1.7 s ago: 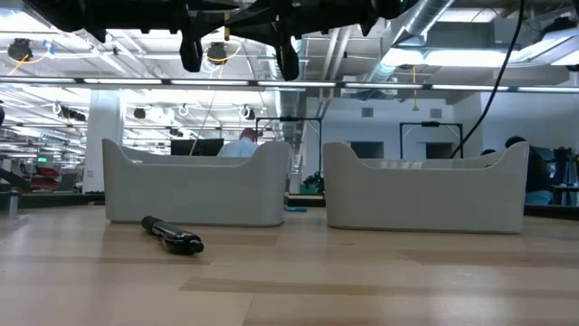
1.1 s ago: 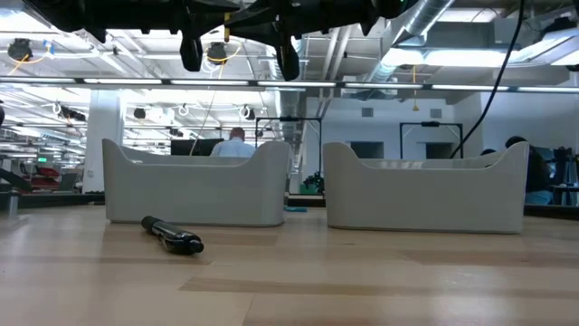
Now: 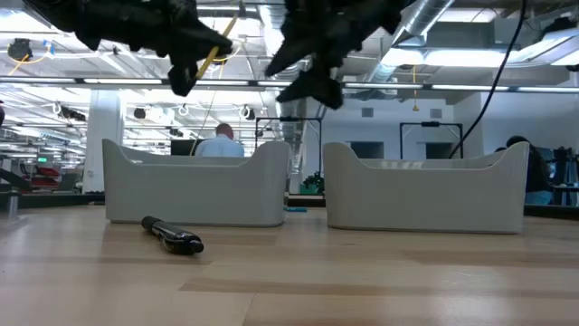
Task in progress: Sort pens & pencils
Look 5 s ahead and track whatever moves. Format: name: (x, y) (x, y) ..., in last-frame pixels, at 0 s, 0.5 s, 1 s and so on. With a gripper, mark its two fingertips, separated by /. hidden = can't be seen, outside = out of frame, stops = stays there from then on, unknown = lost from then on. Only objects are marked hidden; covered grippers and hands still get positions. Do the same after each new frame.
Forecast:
yellow pencil: (217, 47) (213, 83) (209, 118) (204, 154) hidden hidden hidden hidden hidden hidden hidden
robot's left gripper: (231, 49)/(230, 48) (203, 94)/(203, 93) (199, 144)/(199, 143) (199, 171)/(198, 170) (195, 170)/(193, 168) (212, 154)/(209, 145) (247, 72)/(246, 65) (227, 42)/(228, 38) (207, 77)/(211, 76) (208, 87)/(213, 85) (219, 112)/(223, 112)
robot's right gripper: (268, 75)/(279, 102) (332, 69)/(343, 92) (323, 59)/(335, 82) (323, 59)/(335, 82) (323, 59)/(335, 82) (323, 59)/(335, 82) (314, 59)/(323, 78) (307, 62)/(316, 78) (308, 65)/(317, 80) (310, 69)/(320, 82) (312, 83)/(323, 95)

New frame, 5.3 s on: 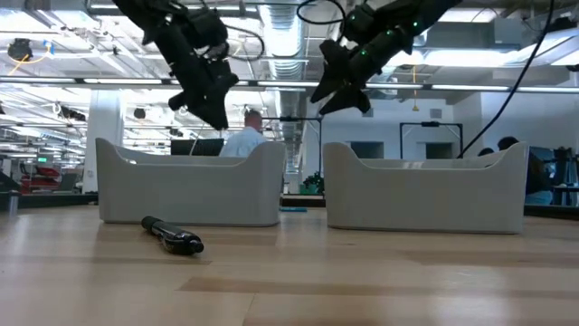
robot's left gripper: (220, 130)/(226, 129) (204, 169)/(210, 169) (212, 168)/(218, 168) (225, 165)/(234, 163) (198, 175)/(209, 174) (188, 211)/(198, 211) (187, 213)/(197, 214) (191, 213)/(193, 214) (208, 198)/(209, 198) (223, 163)/(224, 163) (275, 113)/(276, 113)
robot's right gripper: (311, 102)/(320, 114) (301, 94)/(310, 107) (301, 92)/(309, 105) (304, 95)/(312, 107) (304, 96)/(312, 107) (304, 96)/(312, 107) (304, 96)/(313, 107) (304, 96)/(313, 107) (305, 97)/(313, 108) (311, 104)/(318, 114) (342, 102)/(350, 113)

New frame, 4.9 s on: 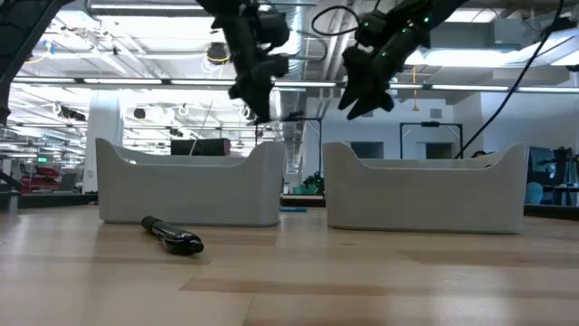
clear pen with black grip: (276, 120) (287, 111) (299, 102) (309, 94) (317, 87) (325, 81) (331, 75) (337, 70) (339, 69) (340, 69) (352, 80)
robot's left gripper: (266, 120)/(267, 120) (293, 103)/(293, 102) (294, 102)/(294, 101) (298, 99)/(297, 100) (305, 94)/(305, 94) (312, 88)/(312, 88) (317, 83)/(317, 84) (321, 77)/(321, 78) (321, 76)/(321, 77) (322, 74)/(321, 78) (294, 83)/(293, 86)
robot's right gripper: (339, 109)/(347, 119) (356, 77)/(365, 91) (341, 54)/(348, 70) (338, 52)/(341, 67) (338, 53)/(342, 67) (341, 60)/(346, 73) (341, 61)/(347, 73) (343, 64)/(346, 71) (344, 66)/(346, 70) (345, 66)/(346, 70) (360, 75)/(362, 79)

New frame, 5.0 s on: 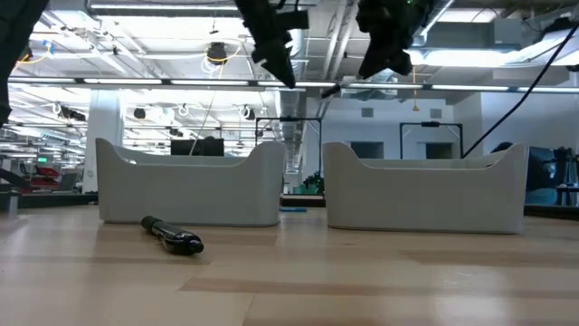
clear pen with black grip: (352, 80) (364, 84) (392, 88) (403, 114) (414, 140) (414, 157) hidden hidden hidden hidden hidden
white plastic bin: (425, 192) (425, 192) (425, 192) (425, 192) (425, 192) (421, 192) (415, 192) stops
robot's left gripper: (294, 83)/(293, 86) (286, 91)/(286, 88) (291, 88)/(293, 84) (291, 87)/(293, 83) (293, 87)/(294, 83) (286, 110)/(287, 106) (288, 109)/(289, 106) (282, 83)/(284, 79) (267, 57)/(269, 53) (255, 79)/(257, 74) (252, 105)/(253, 101)
robot's right gripper: (360, 75)/(362, 79) (378, 75)/(380, 81) (410, 76)/(412, 85) (419, 100)/(421, 109) (428, 131)/(430, 140) (423, 155)/(427, 165) (420, 146)/(426, 165) (391, 76)/(396, 106) (351, 60)/(354, 81) (322, 89)/(327, 104) (313, 102)/(318, 116)

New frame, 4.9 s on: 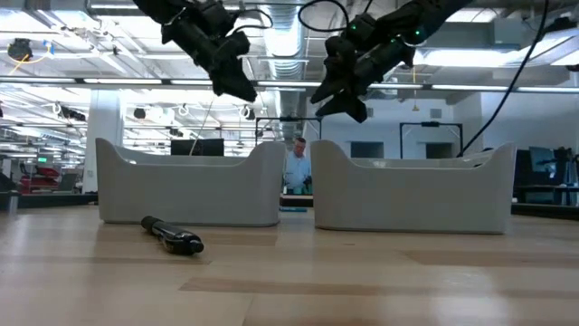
robot's left gripper: (254, 100)/(255, 96) (244, 115)/(247, 113) (255, 132)/(257, 133) (257, 144)/(257, 146) (267, 155)/(267, 155) (267, 155)/(268, 155) (249, 159)/(253, 161) (245, 163)/(247, 162) (244, 163)/(244, 162) (250, 188)/(245, 189) (244, 201)/(240, 202)
robot's right gripper: (311, 102)/(316, 115) (316, 105)/(321, 118) (328, 115)/(333, 127) (331, 116)/(335, 128) (335, 119)/(339, 130) (334, 119)/(339, 130) (346, 126)/(351, 137) (339, 124)/(342, 135) (337, 124)/(340, 134) stops

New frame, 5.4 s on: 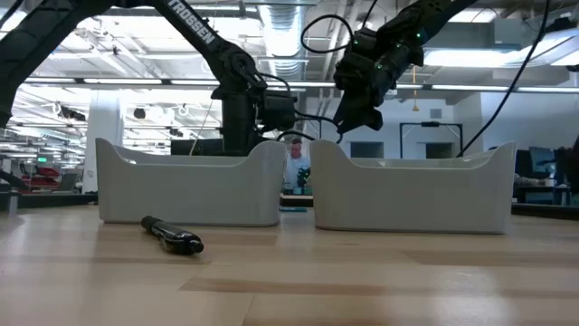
blue mechanical pencil: (281, 209) (282, 210) (282, 205) (277, 156) (278, 102) (290, 58) (297, 39) (300, 30) (302, 27) (302, 26) (304, 36)
robot's left gripper: (241, 211)/(238, 212) (239, 212)/(239, 212) (240, 209)/(240, 209) (244, 171)/(244, 171) (271, 94)/(272, 94) (286, 62)/(286, 62) (294, 43)/(294, 43) (299, 37)/(299, 36) (300, 37)/(300, 36) (300, 33)/(299, 28) (268, 16)/(266, 9)
robot's right gripper: (334, 122)/(338, 133) (334, 122)/(338, 133) (334, 122)/(339, 133) (336, 123)/(340, 134) (309, 96)/(314, 108) (301, 38)/(304, 51) (301, 33)/(303, 45) (296, 22)/(298, 32) (295, 25)/(296, 28) (295, 26)/(295, 29) (296, 44)/(297, 47)

